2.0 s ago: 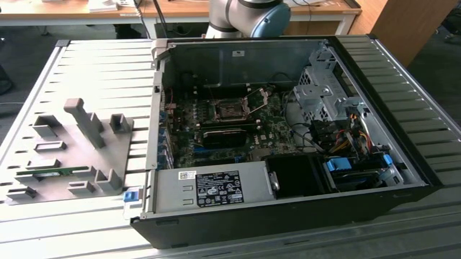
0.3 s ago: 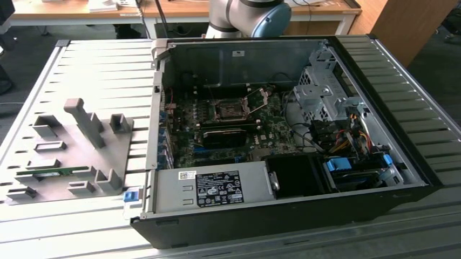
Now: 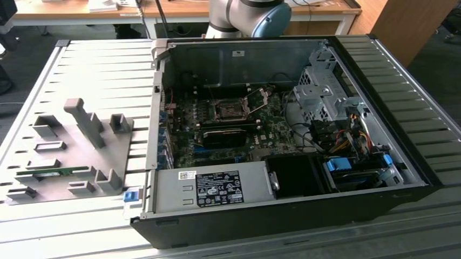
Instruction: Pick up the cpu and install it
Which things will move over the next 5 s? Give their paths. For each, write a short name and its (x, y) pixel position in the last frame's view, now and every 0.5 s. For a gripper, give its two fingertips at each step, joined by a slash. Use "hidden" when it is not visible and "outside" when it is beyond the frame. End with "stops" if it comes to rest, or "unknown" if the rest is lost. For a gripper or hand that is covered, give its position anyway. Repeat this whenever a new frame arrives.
silver square CPU: (0, 49) (1, 48) (2, 47) (4, 47) (7, 46) (10, 45) (14, 45) (18, 44) (23, 44) (27, 43) (31, 43)
gripper: (17, 65)/outside (20, 65)/outside (23, 64)/outside (26, 64)/outside (30, 63)/outside (34, 62)/(2, 64) (38, 62)/(6, 64) (42, 61)/(10, 63) (45, 60)/(14, 62) (49, 59)/(18, 61) (54, 58)/(22, 60)

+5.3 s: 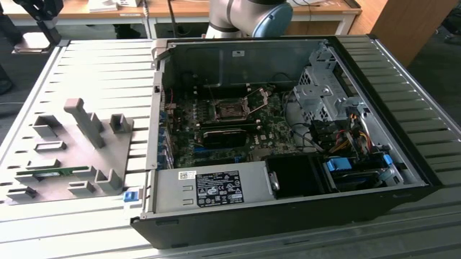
silver square CPU: (34, 42) (40, 41) (47, 41) (55, 40) (61, 40) (68, 39) (73, 39) (78, 38) (83, 38) (88, 37) (93, 37)
gripper: (56, 57)/(25, 59) (61, 56)/(30, 58) (67, 55)/(36, 57) (74, 54)/(44, 56) (81, 53)/(51, 55) (87, 52)/(57, 54) (92, 51)/(62, 53) (96, 51)/(67, 52) (100, 50)/(71, 51) (105, 49)/(76, 51) (110, 48)/(81, 50)

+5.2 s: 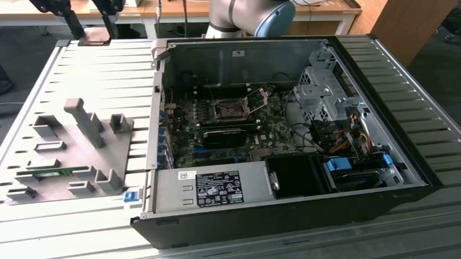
silver square CPU: (95, 37) (100, 36) (105, 35) (110, 35) (115, 34) (120, 34) (125, 33) (130, 33) (135, 32) (141, 32) (147, 32)
gripper: (112, 48)/(83, 49) (117, 47)/(88, 49) (122, 46)/(94, 48) (127, 46)/(99, 47) (132, 45)/(104, 46) (136, 44)/(108, 46) (140, 44)/(113, 45) (145, 43)/(117, 44) (150, 41)/(123, 43) (155, 41)/(128, 42) (161, 40)/(134, 41)

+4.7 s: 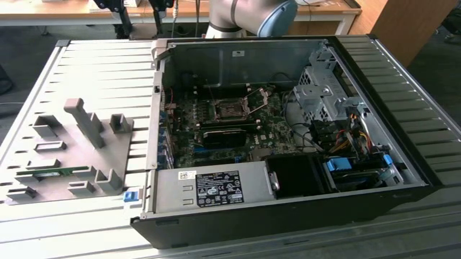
silver square CPU: (143, 32) (149, 31) (155, 31) (161, 30) (167, 30) (173, 30) (179, 29) (184, 29) (190, 29) (195, 28) (200, 28)
gripper: (157, 40)/(131, 42) (163, 40)/(137, 41) (169, 39)/(142, 40) (174, 38)/(148, 40) (179, 38)/(153, 39) (185, 37)/(160, 38) (191, 36)/(165, 37) (197, 36)/(171, 37) (202, 35)/(177, 37) (206, 35)/(182, 36) (211, 35)/(186, 36)

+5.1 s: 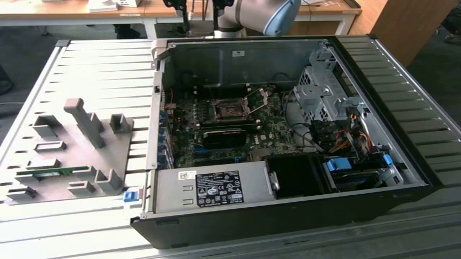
silver square CPU: (201, 28) (206, 28) (211, 28) (215, 27) (220, 27) (225, 27) (230, 27) (235, 27) (242, 27) (250, 27) (258, 27)
gripper: (212, 34)/(187, 36) (217, 34)/(192, 35) (221, 34)/(197, 35) (226, 33)/(202, 34) (230, 33)/(207, 34) (235, 32)/(212, 34) (240, 32)/(216, 33) (244, 32)/(221, 33) (250, 32)/(226, 33) (257, 31)/(234, 33) (267, 31)/(244, 32)

